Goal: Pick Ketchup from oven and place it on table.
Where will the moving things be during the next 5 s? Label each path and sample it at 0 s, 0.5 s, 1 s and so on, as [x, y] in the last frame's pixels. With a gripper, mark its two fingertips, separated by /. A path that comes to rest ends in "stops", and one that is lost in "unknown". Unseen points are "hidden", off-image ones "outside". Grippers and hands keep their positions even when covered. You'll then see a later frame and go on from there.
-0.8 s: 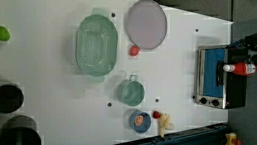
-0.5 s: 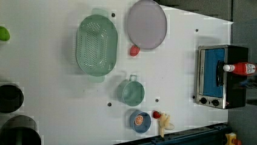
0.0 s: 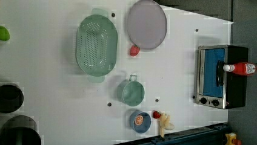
red ketchup bottle: [241, 69] [241, 69] [241, 69] [241, 69] [241, 70] [242, 69] [250, 68] [254, 59] [242, 54] [203, 65] [175, 76]
black robot gripper: outside outside outside outside [249, 62]/[249, 79] [248, 63]/[248, 77] outside outside outside [203, 52]/[213, 66] [172, 67]/[183, 78]

